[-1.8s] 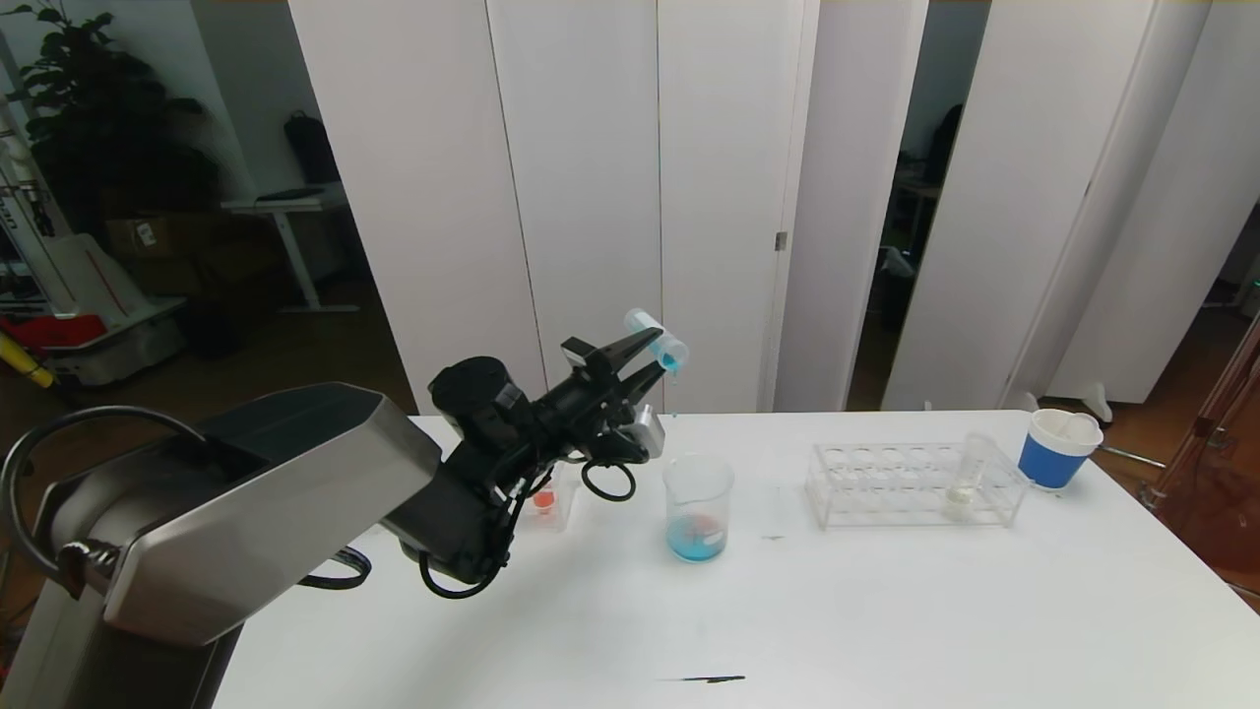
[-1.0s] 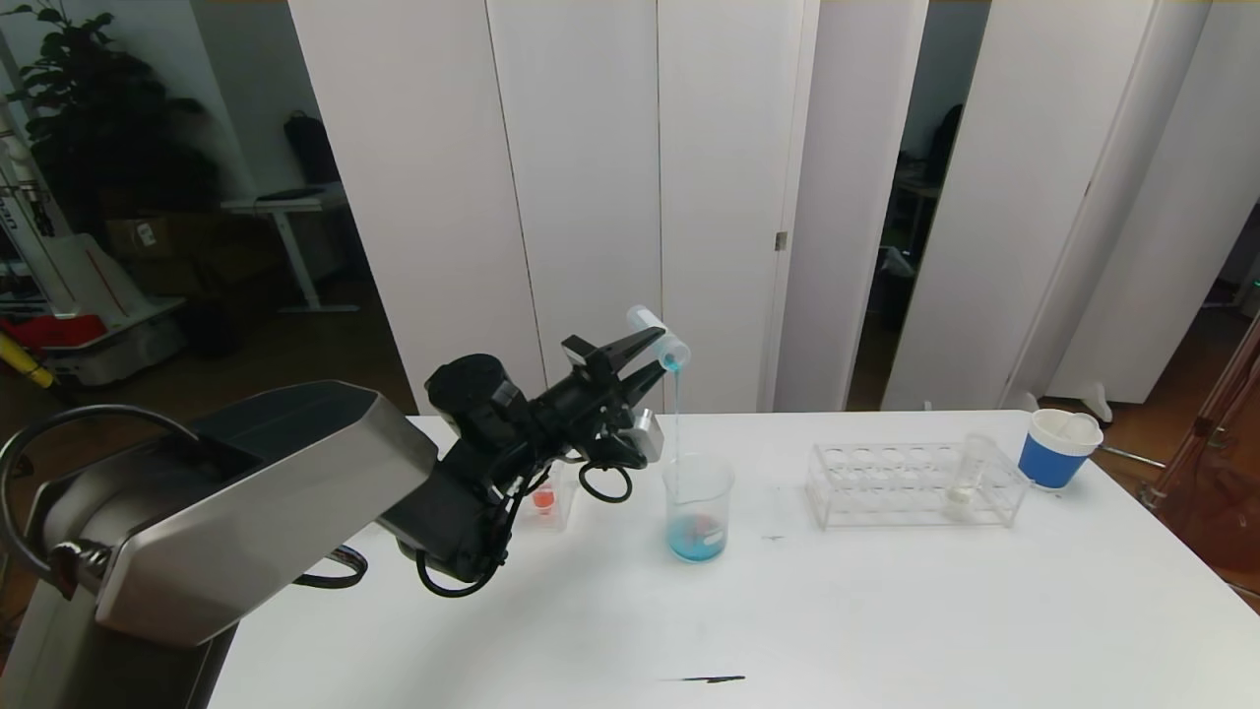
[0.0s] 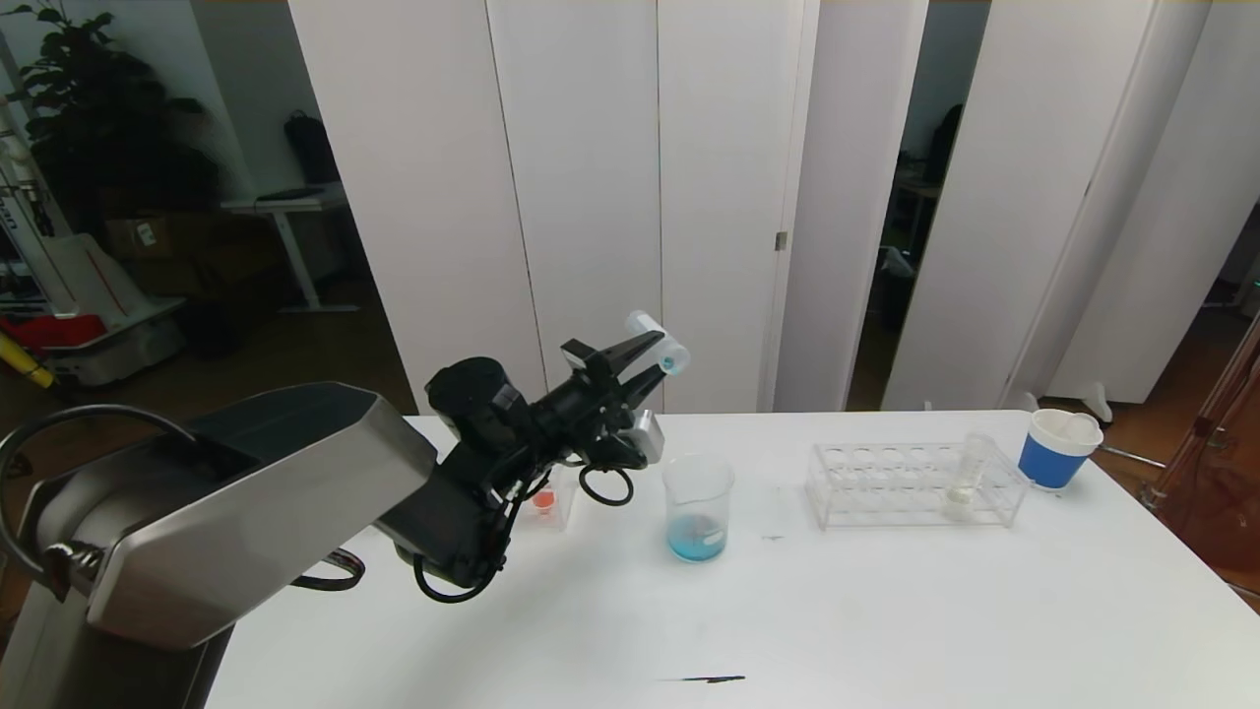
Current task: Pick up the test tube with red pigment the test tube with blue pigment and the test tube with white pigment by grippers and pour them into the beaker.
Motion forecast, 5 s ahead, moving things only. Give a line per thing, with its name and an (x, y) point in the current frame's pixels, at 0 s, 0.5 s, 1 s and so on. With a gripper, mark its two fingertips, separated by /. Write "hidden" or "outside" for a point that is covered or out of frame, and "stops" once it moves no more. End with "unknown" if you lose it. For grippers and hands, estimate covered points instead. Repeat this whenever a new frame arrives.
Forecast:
test tube with blue pigment: (658, 343) (637, 348) (617, 353) (587, 352) (521, 332) (456, 319) (392, 338) (329, 357) (306, 383) (320, 413) (324, 433)
black two-finger gripper: (664, 333)/(665, 368) (635, 339)/(649, 363) (606, 345)/(632, 358) (570, 346)/(605, 350) (504, 323)/(539, 326) (438, 309)/(474, 311) (375, 328)/(411, 330) (311, 348)/(348, 349) (288, 374)/(326, 375) (300, 405)/(340, 406) (305, 421)/(344, 421)

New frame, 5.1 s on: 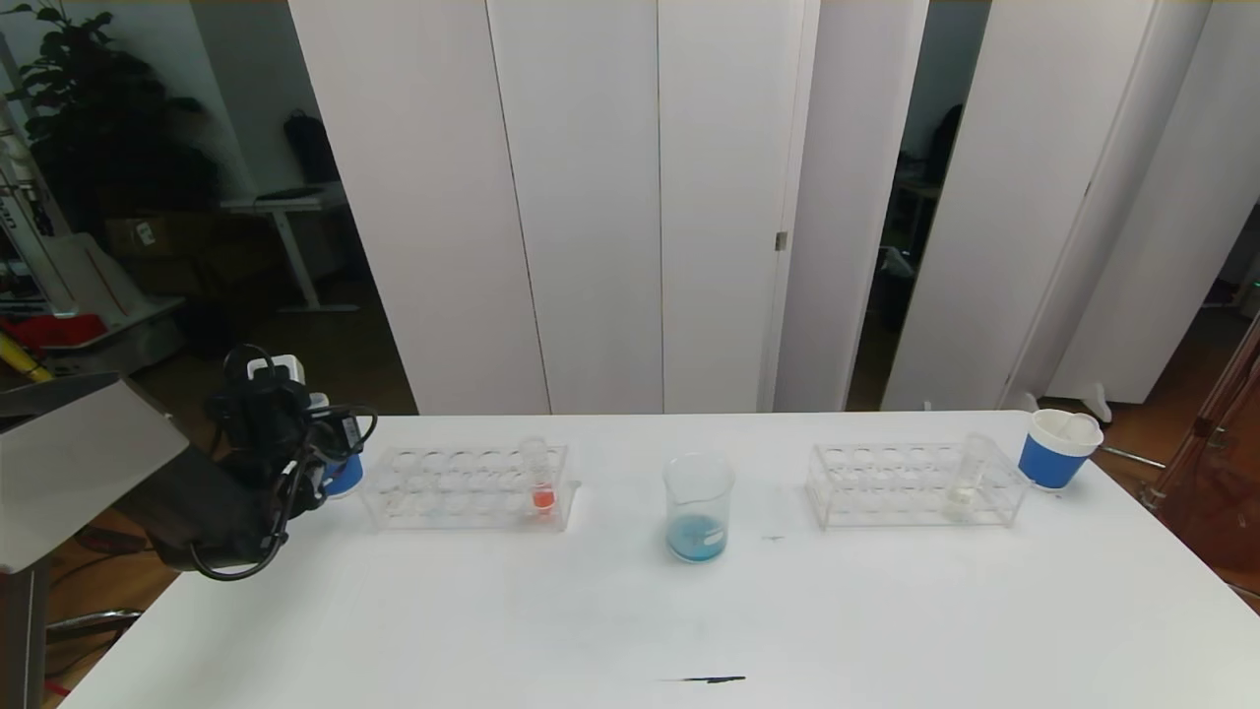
black two-finger gripper: (305, 423)/(344, 423) (281, 412)/(370, 411) (272, 384)/(369, 383) (211, 401)/(325, 398) (69, 475)/(193, 471) outside outside outside outside outside outside

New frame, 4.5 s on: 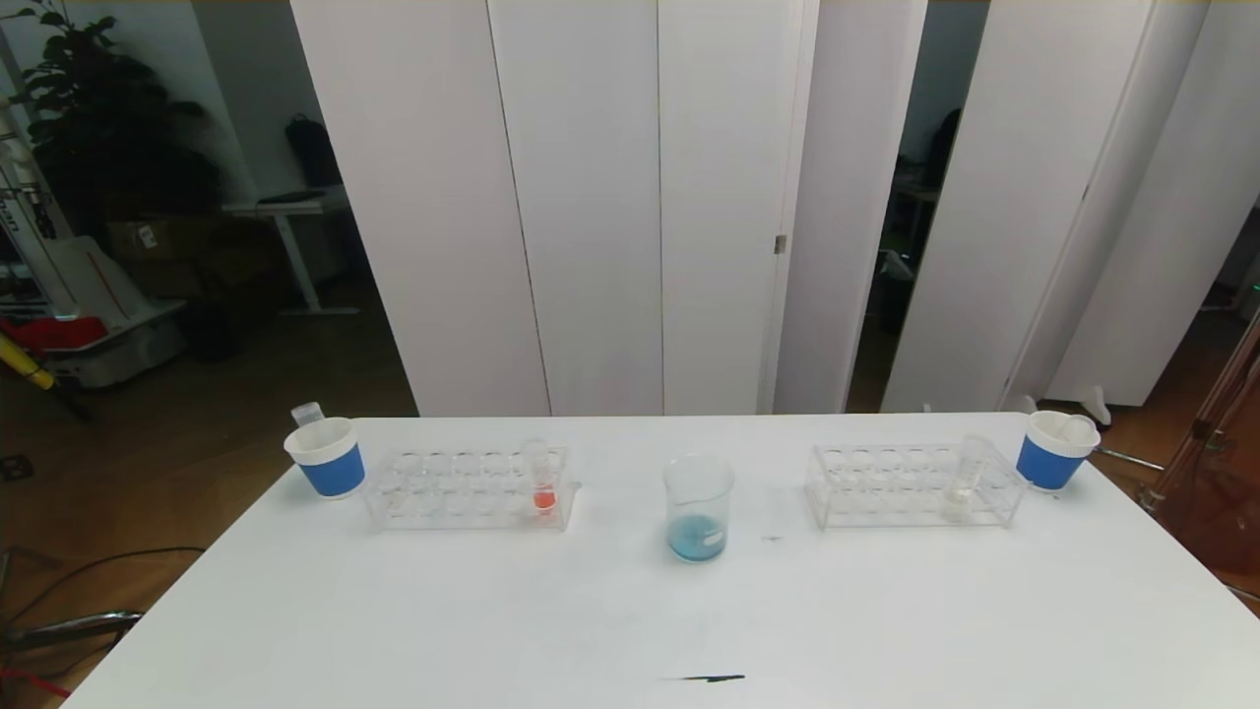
black two-finger gripper: outside outside outside (29, 386)/(189, 398) (214, 415)/(351, 425) (398, 459)/(514, 467) (465, 488)/(572, 493) (488, 471)/(583, 470) (497, 457)/(580, 455) (500, 450)/(573, 447) (505, 449)/(565, 448)

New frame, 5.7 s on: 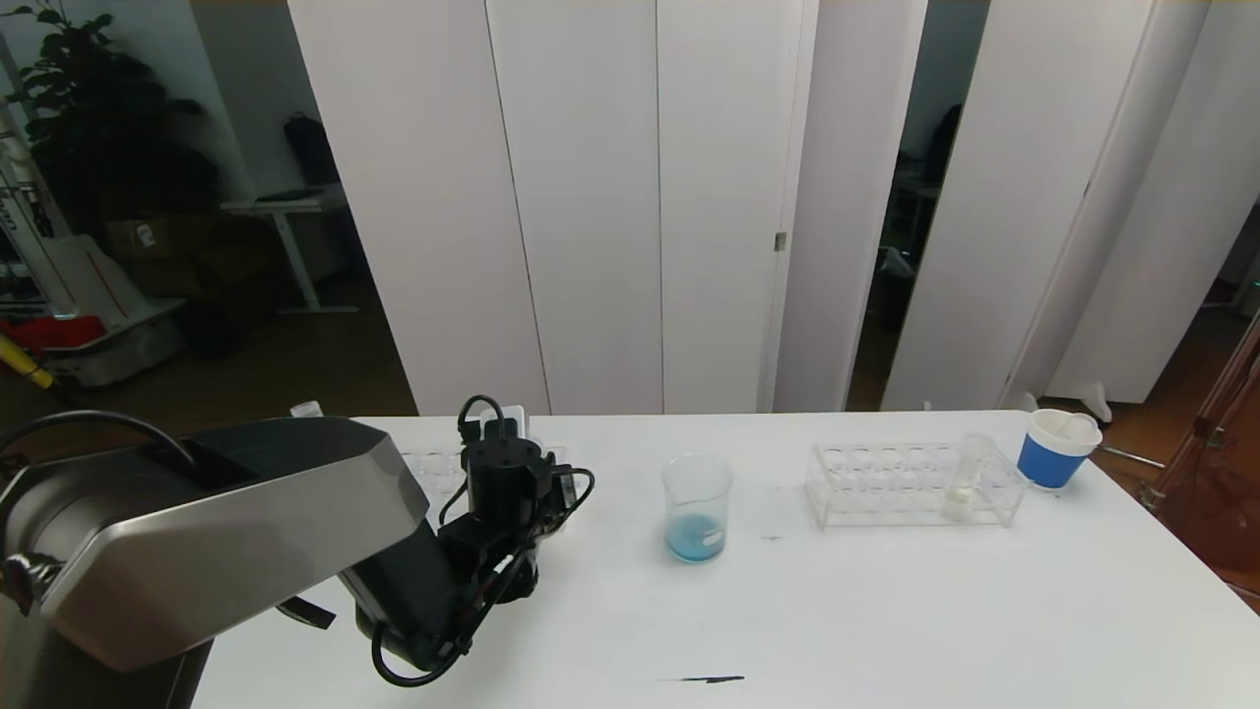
test tube with red pigment: (539, 477) (539, 476) (538, 465) (564, 413) (590, 361) (614, 322) (632, 338) (650, 355) (662, 370) (655, 379) (660, 384)
black two-finger gripper: (522, 457)/(553, 457) (522, 456)/(553, 456) (520, 443)/(551, 443) (546, 391)/(580, 394) (572, 339)/(609, 345) (598, 301)/(636, 310) (626, 317)/(654, 334) (653, 333)/(672, 358) (672, 347)/(682, 379) (668, 358)/(670, 393) (674, 367)/(669, 405)

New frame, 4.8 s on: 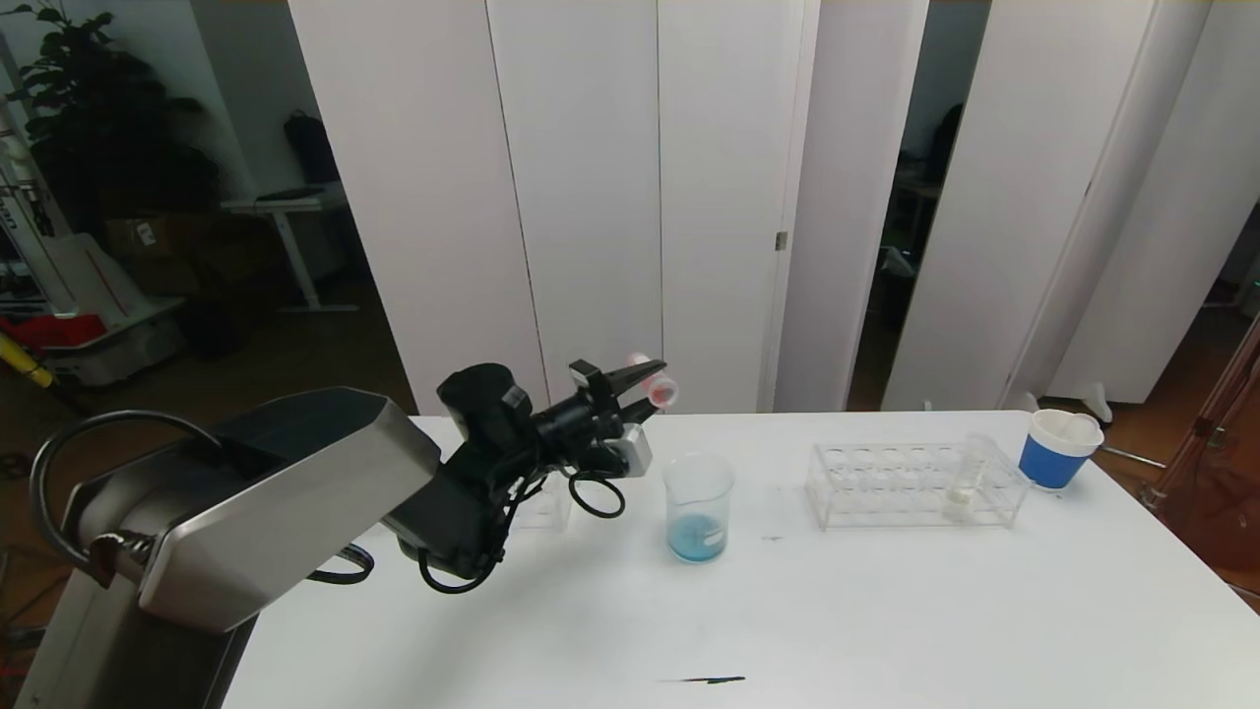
test tube with red pigment: (652, 382) (672, 388) (675, 389) (676, 384) (679, 384) (688, 383) (691, 377) (691, 370) (685, 362) (654, 329) (608, 309)
black two-finger gripper: (665, 364)/(661, 402) (686, 372)/(680, 409) (691, 373)/(683, 411) (691, 369)/(684, 406) (697, 370)/(685, 408) (706, 370)/(693, 408) (710, 365)/(695, 403) (710, 358)/(695, 398) (701, 348)/(690, 388) (654, 301)/(662, 340) (595, 297)/(630, 315)

